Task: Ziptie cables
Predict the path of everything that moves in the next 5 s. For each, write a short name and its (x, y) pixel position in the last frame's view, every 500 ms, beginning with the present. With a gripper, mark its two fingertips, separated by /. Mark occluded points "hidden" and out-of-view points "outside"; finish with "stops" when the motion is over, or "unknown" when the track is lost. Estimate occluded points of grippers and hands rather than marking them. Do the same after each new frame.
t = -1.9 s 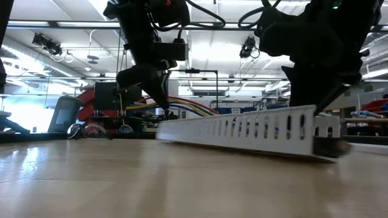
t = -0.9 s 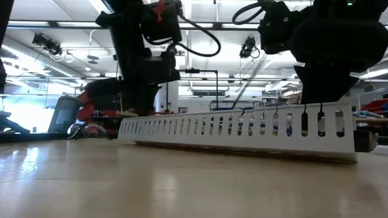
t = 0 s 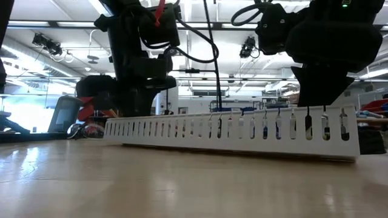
white slotted cable duct: (238, 131) (238, 131) (238, 131) (232, 127) (223, 136) (223, 136) (218, 135) (205, 134) (193, 133) (190, 133) (189, 133)
multicolored cable bundle: (234, 130) (234, 129) (234, 129) (229, 127) (223, 136) (223, 136) (218, 136) (205, 135) (193, 135) (190, 135) (189, 135)
black zip tie: (216, 71) (222, 78) (221, 74) (215, 68) (216, 81) (215, 80) (213, 82) (212, 88) (211, 95) (209, 97) (207, 98)
robot's left gripper: (145, 128)/(135, 130) (148, 112)/(137, 113) (147, 108)/(138, 109) (146, 107)/(140, 109) (145, 111)/(138, 111) (157, 104)/(148, 103) (190, 132)/(182, 133) (243, 132)/(241, 135) (229, 135)/(233, 138) (219, 117)/(221, 119) (185, 110)/(187, 112)
robot's right gripper: (301, 134)/(301, 134) (301, 135)/(301, 134) (302, 135)/(302, 135) (294, 118)/(294, 118) (274, 118)/(275, 115) (339, 76)/(345, 76) outside (373, 73)/(384, 75) (365, 75)/(375, 76) (349, 109)/(358, 108) (328, 112)/(337, 113)

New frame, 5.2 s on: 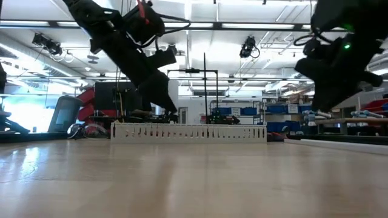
white slotted cable duct: (189, 133) (189, 133) (161, 133) (142, 133) (139, 133) (136, 133) (135, 132) (135, 131) (146, 130) (152, 130) (155, 131)
multicolored cable bundle: (189, 135) (189, 135) (162, 135) (146, 134) (143, 134) (140, 134) (139, 134) (138, 133) (148, 132) (151, 132) (154, 132)
black zip tie: (206, 98) (206, 97) (180, 97) (164, 96) (162, 96) (158, 96) (158, 95) (158, 94) (164, 94) stops
robot's left gripper: (174, 110)/(176, 112) (172, 112)/(175, 113) (173, 111)/(175, 113) (162, 115)/(164, 119) (161, 123)/(161, 125) (155, 127)/(155, 129) (154, 123)/(155, 125) (152, 128)/(152, 128) (161, 123)/(161, 123) (165, 132)/(165, 132) (168, 129)/(168, 129)
robot's right gripper: (315, 113)/(323, 113) (276, 120)/(282, 121) (254, 138)/(260, 140) (251, 130)/(256, 133) (247, 129)/(253, 132) (246, 128)/(251, 131) (246, 128)/(251, 130) (241, 123)/(246, 126) (244, 135)/(249, 138) (233, 136)/(239, 139) (248, 125)/(253, 128)

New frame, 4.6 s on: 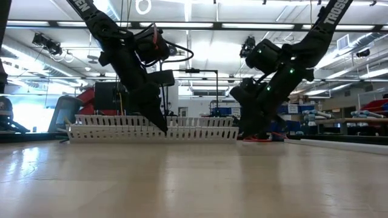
white slotted cable duct: (153, 130) (156, 131) (162, 133) stops
multicolored cable bundle: (152, 132) (154, 133) (160, 134) stops
black zip tie: (164, 97) (167, 94) (171, 93) stops
long white duct cover: (355, 148) (355, 148) (355, 148) (355, 148) (353, 148) (346, 142) (336, 132) (327, 124) (318, 115) (309, 102) (304, 96)
robot's left gripper: (166, 131)/(166, 131) (171, 126)/(171, 126) (181, 118)/(180, 117) (176, 97)/(176, 96) (164, 96)/(163, 96) (159, 103)/(159, 103) (146, 123)/(145, 124) (155, 115)/(154, 115) (178, 91)/(177, 91) (190, 89)/(185, 96) (198, 78)/(194, 85)
robot's right gripper: (235, 134)/(240, 137) (250, 123)/(255, 126) (260, 124)/(265, 126) (289, 125)/(296, 127) (308, 145)/(317, 145) (318, 153)/(318, 153) (311, 137)/(311, 137) (280, 112)/(280, 112) (286, 103)/(286, 103) (284, 84)/(284, 84) (277, 74)/(277, 74)

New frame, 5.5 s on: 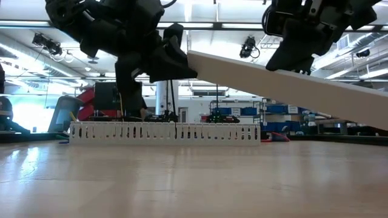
white slotted cable duct: (165, 134) (165, 134) (165, 134) (165, 134) (165, 134) (165, 134) (165, 134) (165, 134) (162, 134) (158, 134) (155, 134)
multicolored cable bundle: (162, 135) (162, 135) (162, 135) (162, 135) (162, 135) (162, 135) (162, 135) (162, 135) (159, 135) (154, 135) (151, 135)
long white duct cover: (298, 91) (295, 94) (280, 109) (268, 113) (258, 111) (249, 111) (226, 103) (212, 105) (187, 114) (187, 112) (201, 115)
robot's left gripper: (201, 69)/(197, 75) (197, 75)/(197, 76) (182, 102)/(182, 102) (165, 95)/(165, 95) (163, 90)/(163, 90) (164, 88)/(164, 88) (153, 76)/(153, 76) (131, 76)/(131, 76) (101, 98)/(101, 98) (102, 98)/(103, 98) (106, 89)/(106, 89)
robot's right gripper: (267, 66)/(267, 66) (261, 69)/(261, 70) (276, 103)/(275, 106) (309, 109)/(310, 110) (347, 105)/(351, 106) (356, 110)/(360, 111) (350, 108)/(355, 112) (325, 120)/(331, 123) (302, 128)/(308, 130) (280, 129)/(284, 133) (264, 90)/(264, 96)

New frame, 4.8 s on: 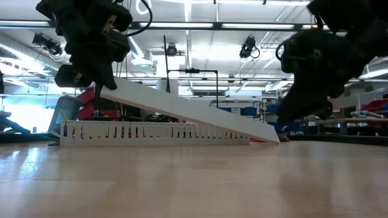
long white duct cover: (188, 110) (221, 122) (256, 131) (261, 132) (265, 132) (273, 130) (275, 132) (278, 136) (279, 139) (278, 150) (278, 150)
robot's left gripper: (109, 91)/(110, 90) (105, 109)/(106, 109) (131, 130)/(131, 129) (145, 130)/(145, 130) (149, 131)/(150, 130) (151, 135)/(158, 124) (151, 118)/(157, 104) (119, 143)/(124, 136) (121, 145)/(125, 139) (127, 144)/(131, 139) (134, 142)/(137, 139)
robot's right gripper: (277, 114)/(278, 120) (247, 71)/(243, 74) (198, 108)/(189, 105) (190, 156)/(177, 143) (189, 155)/(182, 147) (201, 162)/(194, 155) (207, 165)/(200, 159) (209, 166)/(202, 161) (206, 161)/(197, 154) (201, 160)/(188, 143) (199, 158)/(191, 145)

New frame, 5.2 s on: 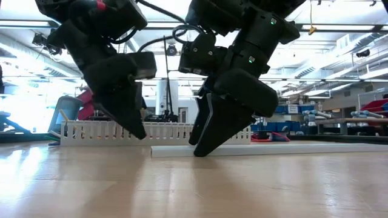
white slotted cable duct: (155, 134) (155, 134) (155, 134) (155, 134) (155, 134) (156, 134) (154, 134) (154, 134) (155, 134) (159, 133) (165, 131)
multicolored cable bundle: (151, 135) (151, 135) (151, 135) (151, 135) (152, 135) (152, 135) (150, 135) (150, 135) (152, 135) (155, 134) (162, 133)
black zip tie: (169, 93) (169, 93) (169, 93) (169, 93) (177, 98) (186, 105) (186, 103) (180, 99) (179, 101) (180, 103) (181, 103)
robot's left gripper: (142, 138)/(142, 137) (149, 133)/(150, 133) (151, 131)/(150, 133) (172, 113)/(172, 115) (186, 108)/(187, 108) (207, 129)/(208, 130) (214, 117)/(214, 118) (211, 115)/(215, 117) (205, 137)/(207, 138) (190, 144)/(188, 145) (177, 139)/(174, 141)
robot's right gripper: (197, 157)/(192, 145) (185, 117)/(190, 111) (196, 123)/(202, 122) (222, 138)/(227, 131) (256, 117)/(261, 116) (267, 131)/(272, 129) (268, 131)/(273, 131) (266, 130)/(271, 129) stops

